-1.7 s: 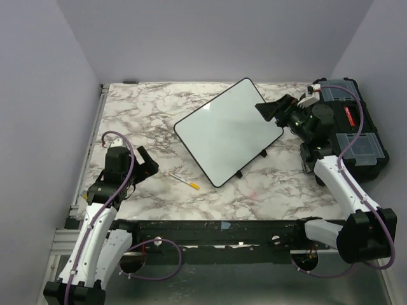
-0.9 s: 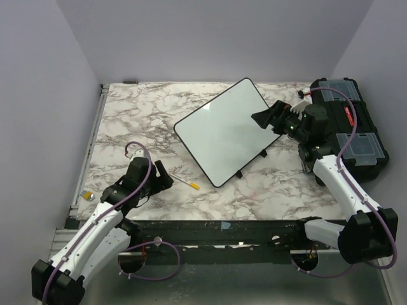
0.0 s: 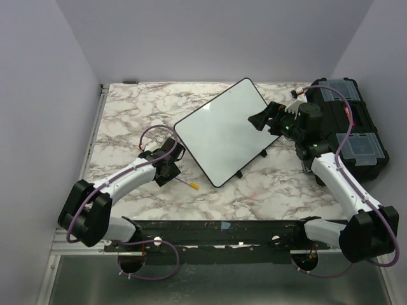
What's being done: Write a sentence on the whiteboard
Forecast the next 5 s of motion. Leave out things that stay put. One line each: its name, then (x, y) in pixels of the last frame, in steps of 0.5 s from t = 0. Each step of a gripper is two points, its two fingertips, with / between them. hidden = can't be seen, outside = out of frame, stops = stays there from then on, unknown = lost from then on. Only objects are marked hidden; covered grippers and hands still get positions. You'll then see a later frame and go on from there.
white marker pen: (182, 180) (182, 180) (181, 182) (179, 184) (181, 184) (178, 184) (179, 170) (189, 157) (195, 154) (200, 151) (207, 139)
yellow marker cap: (194, 186) (194, 186) (190, 190) (185, 194) (185, 194) (180, 196) (178, 185) (186, 175) (191, 171) (195, 167) (197, 153)
robot's left gripper: (166, 180)/(174, 175) (170, 179)/(176, 175) (173, 176)/(175, 176) (174, 176)/(176, 175) (177, 173)/(178, 173) (175, 171)/(176, 171) (179, 157)/(179, 157) (191, 143)/(191, 143) (203, 139)/(203, 139) (202, 136)/(210, 140) (190, 120)/(207, 128)
robot's right gripper: (249, 118)/(265, 121) (247, 119)/(263, 122) (246, 120)/(263, 122) (246, 121)/(262, 124) (245, 121)/(261, 123) (238, 124)/(251, 125) (216, 143)/(224, 137) (203, 155)/(206, 148) (195, 155)/(196, 152) (195, 153)/(195, 153) (200, 143)/(200, 142)

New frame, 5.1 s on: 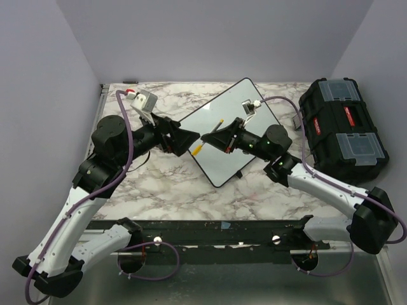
white marker pen: (209, 136) (215, 125) (219, 119) (219, 118) (221, 118) (222, 118) (222, 116) (214, 126) (209, 130) (209, 134) (209, 136)
yellow marker cap: (197, 150) (200, 137) (201, 128) (202, 128) (203, 127) (204, 127) (203, 124) (193, 129) (187, 132) (186, 136) (187, 138)
robot's left gripper: (181, 123)/(199, 133) (184, 125)/(195, 133) (193, 126)/(198, 132) (198, 123)/(201, 126) (203, 121)/(204, 123) (207, 123)/(208, 124) (208, 119)/(209, 119) (199, 126)/(199, 127) (193, 132)/(193, 133) stops
robot's right gripper: (202, 136)/(202, 136) (209, 125)/(209, 124) (211, 117)/(211, 116) (212, 116)/(211, 116) (212, 116)/(212, 116) (213, 117)/(213, 116) (219, 124)/(218, 116) (221, 119)/(228, 111) (204, 136)/(210, 126) (204, 141)/(206, 131) (200, 140)/(201, 134)

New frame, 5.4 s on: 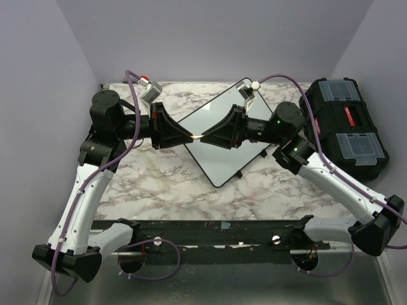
white marker pen: (209, 136) (209, 137) (208, 136) (207, 136) (206, 135) (210, 135) (214, 135) (219, 134) (226, 135) (233, 136) (234, 137)
yellow marker cap: (187, 138) (186, 139) (186, 139) (185, 139) (184, 139) (180, 139) (175, 138) (170, 138) hidden hidden hidden
robot's left gripper: (193, 136)/(194, 138) (192, 137)/(193, 139) (192, 137)/(192, 139) (192, 138)/(192, 139) (191, 138)/(192, 140) (191, 138)/(192, 140) (187, 134)/(187, 135) (176, 135)/(177, 136) (158, 147)/(160, 146) (148, 161)/(149, 160) (148, 167)/(149, 166)
robot's right gripper: (200, 139)/(201, 136) (200, 139)/(200, 137) (199, 139)/(199, 137) (198, 139)/(198, 137) (197, 139)/(197, 138) (198, 138)/(198, 137) (210, 132)/(210, 132) (218, 132)/(218, 132) (223, 133)/(223, 133) (228, 134)/(229, 133) (230, 134)/(231, 134)

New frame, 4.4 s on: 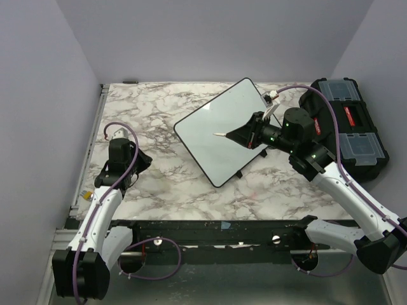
white marker pen: (233, 136) (234, 137) (235, 138) (236, 139) (237, 140) (237, 140) (238, 140) (239, 140) (244, 144) (245, 147) (243, 150)
robot's left gripper: (148, 159)/(150, 158) (148, 166)/(149, 165) (148, 167)/(149, 165) (142, 167)/(151, 162) (138, 153)/(156, 146) (142, 142)/(158, 134) (142, 130)/(161, 126) (155, 116)/(172, 115) (173, 119)/(186, 119) (184, 128)/(195, 128) (187, 129)/(198, 128)
robot's right gripper: (227, 134)/(228, 134) (229, 134)/(230, 134) (230, 135)/(231, 135) (230, 136)/(231, 136) (230, 138)/(231, 137) (230, 138)/(231, 137) (232, 137)/(233, 137) (233, 137)/(234, 136) (237, 142)/(238, 142) (239, 146)/(240, 146) (236, 149)/(237, 148)

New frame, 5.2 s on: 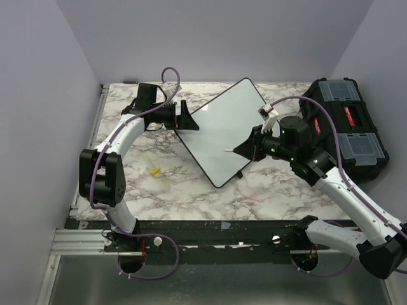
white marker pen: (242, 151) (241, 151) (239, 151) (238, 150) (237, 147) (224, 143) (213, 139) (208, 138) (206, 138) (209, 135) (213, 132)
robot's left gripper: (188, 128)/(199, 127) (190, 123)/(200, 122) (192, 126)/(200, 125) (196, 123)/(199, 122) (198, 123)/(198, 123) (199, 123)/(200, 123) stops
robot's right gripper: (235, 149)/(236, 149) (233, 150)/(234, 149) (232, 150)/(233, 149) (231, 149)/(232, 148) (230, 148)/(231, 147) (218, 142)/(219, 141) (205, 136)/(207, 135) (200, 136)/(201, 135) (198, 135)/(200, 134) (203, 132)/(204, 131) (207, 130)/(208, 129)

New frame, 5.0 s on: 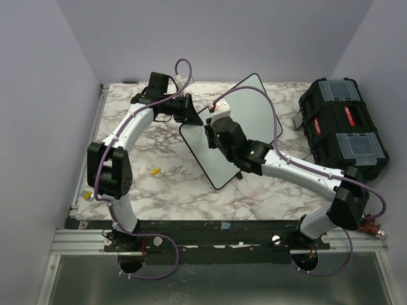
white marker pen: (213, 132) (213, 136) (211, 138) (210, 138) (210, 139) (213, 145) (215, 149) (209, 148) (211, 144) (216, 139) (221, 135)
robot's right gripper: (207, 130)/(208, 129) (206, 133)/(208, 132) (203, 136)/(205, 136) (203, 134)/(205, 134) (203, 135)/(204, 134) (206, 142)/(208, 141) (207, 148)/(209, 148) (202, 148)/(204, 147) (201, 136)/(203, 135) (222, 130)/(224, 130) (214, 132)/(215, 132)

